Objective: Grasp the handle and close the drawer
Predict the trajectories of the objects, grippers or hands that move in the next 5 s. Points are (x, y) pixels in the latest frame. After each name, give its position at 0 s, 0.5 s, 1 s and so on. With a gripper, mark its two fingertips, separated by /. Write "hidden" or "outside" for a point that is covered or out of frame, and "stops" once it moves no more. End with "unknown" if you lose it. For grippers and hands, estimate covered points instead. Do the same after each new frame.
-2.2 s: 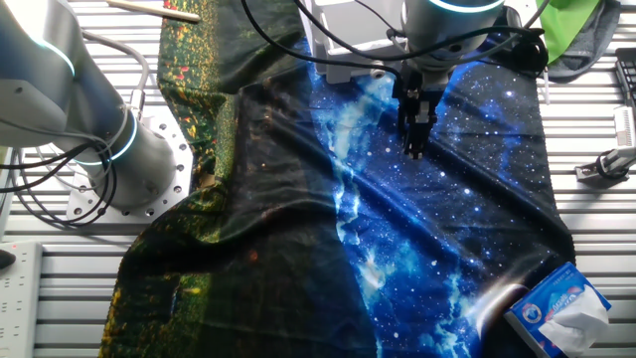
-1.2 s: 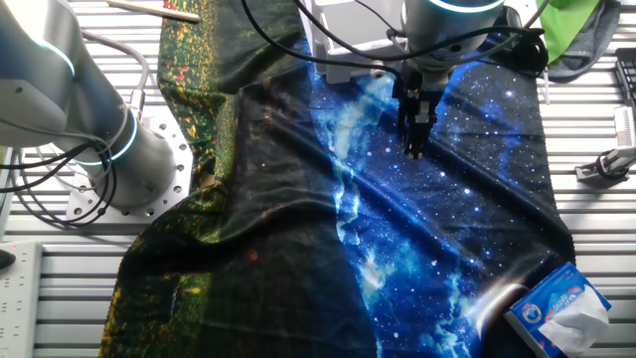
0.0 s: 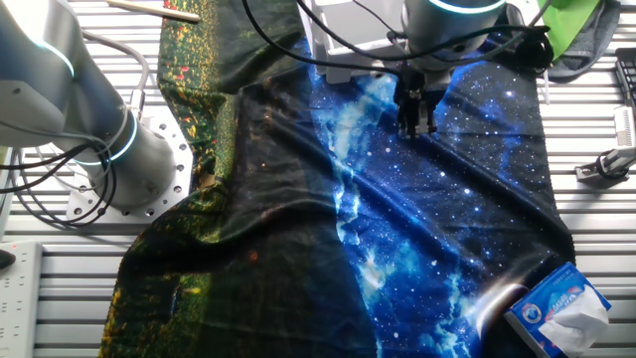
gripper: (402, 123)/(404, 135) (403, 129)/(403, 129) (402, 127)/(402, 127) (403, 125)/(403, 125) (403, 123)/(403, 123) (404, 120)/(404, 120) (403, 118)/(403, 118) (402, 119)/(402, 119) (401, 118)/(401, 118) (401, 118)/(401, 118) (396, 118)/(407, 118)

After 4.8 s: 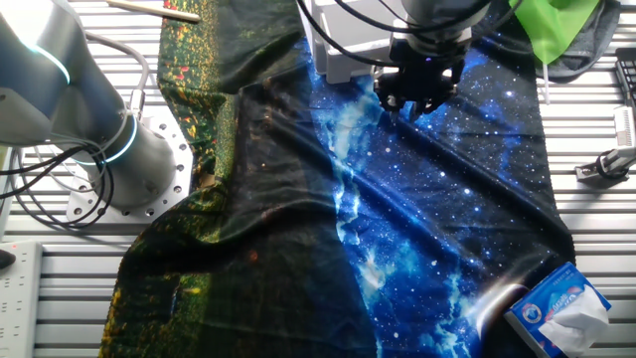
gripper: (396, 118)/(407, 118) (395, 118)/(406, 118) (395, 118)/(407, 119) (395, 118)/(407, 118) (395, 118)/(407, 118) (395, 119)/(407, 118) (395, 119)/(407, 117) (395, 119)/(407, 117) (395, 119)/(407, 117) (391, 115)/(415, 111) (381, 104)/(415, 99)

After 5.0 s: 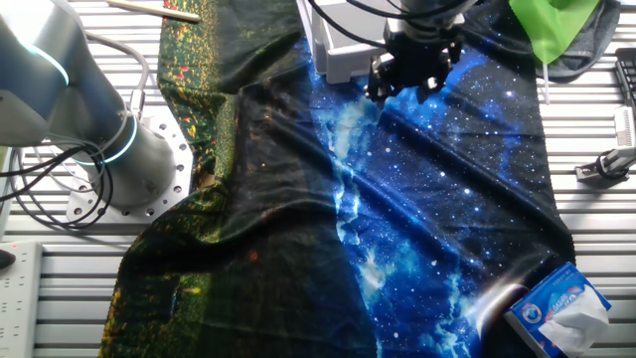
gripper: (381, 105)/(414, 100) (377, 95)/(410, 91) (370, 84)/(403, 78) (369, 83)/(400, 75) (364, 83)/(395, 75) (361, 80)/(392, 73) (361, 78)/(392, 71) (362, 78)/(383, 73) (363, 78)/(380, 73) (366, 74)/(378, 71) (367, 71)/(380, 67)

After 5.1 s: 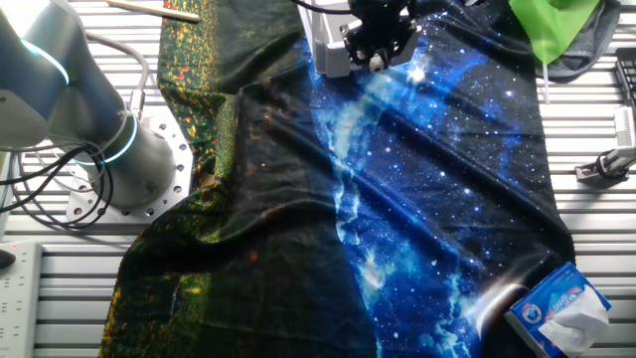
gripper: (368, 70)/(380, 67) (367, 63)/(380, 60) (366, 55)/(378, 52) stops

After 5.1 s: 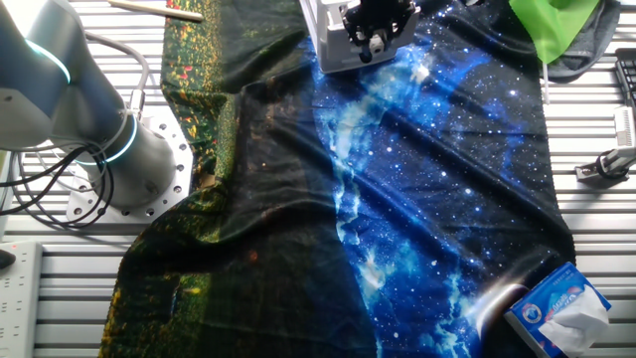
light grey plastic drawer with knob: (365, 25) (365, 25) (363, 21) (362, 19) (361, 17) (361, 15) stops
gripper: (367, 53)/(380, 50) (367, 52)/(380, 49) (361, 46)/(374, 44) (360, 44)/(373, 41) (358, 41)/(371, 38) (358, 35)/(370, 32) (357, 33)/(370, 31) (356, 31)/(369, 29) stops

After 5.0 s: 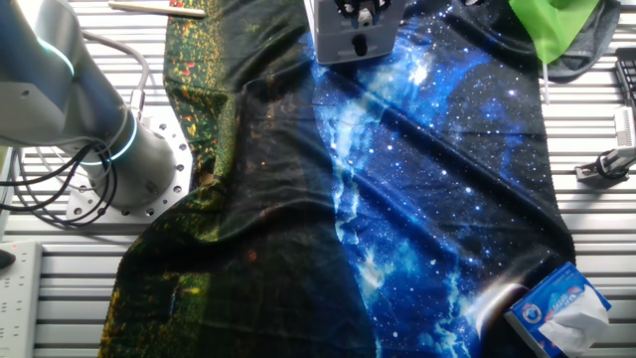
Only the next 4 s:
gripper: (357, 28)/(369, 25) (355, 29)/(372, 25) (348, 30)/(377, 23) (350, 36)/(380, 28) (359, 43)/(389, 35) (374, 49)/(398, 44) (400, 48)/(403, 48) (408, 46)/(408, 46) (408, 45)/(408, 45)

